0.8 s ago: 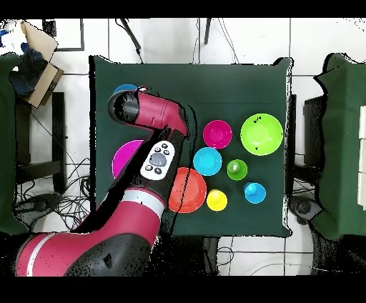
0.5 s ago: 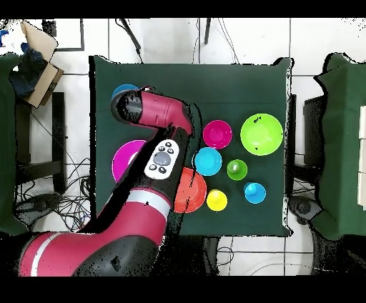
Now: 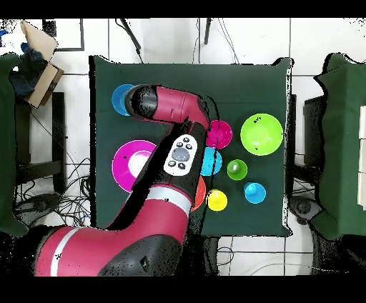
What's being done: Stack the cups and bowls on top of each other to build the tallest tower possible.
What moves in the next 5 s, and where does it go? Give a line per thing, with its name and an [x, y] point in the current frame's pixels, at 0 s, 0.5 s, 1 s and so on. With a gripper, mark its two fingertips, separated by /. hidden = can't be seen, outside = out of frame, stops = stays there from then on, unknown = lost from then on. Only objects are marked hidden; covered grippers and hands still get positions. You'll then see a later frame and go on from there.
gripper: [169, 96]/[176, 105] [167, 94]/[174, 103] [161, 93]/[169, 102] [158, 94]/[166, 102] [156, 92]/[165, 100] [156, 92]/[165, 100] [152, 92]/[161, 99] [152, 95]/[161, 102] [157, 98]/[166, 105] [162, 108]/[171, 115] [164, 115]/[173, 121]

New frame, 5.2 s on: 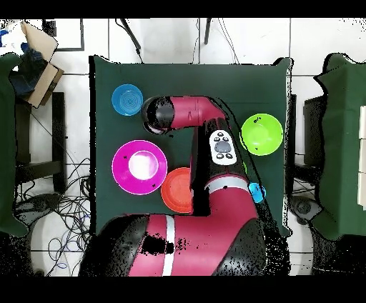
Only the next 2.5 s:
blue ribbed bowl: [127, 100] [127, 100] [124, 100] [114, 101] stops
gripper: [163, 114]/[171, 120] [156, 109]/[165, 116] [148, 109]/[155, 113] [149, 111]/[149, 111] [149, 111]/[149, 111] [153, 110]/[153, 110]

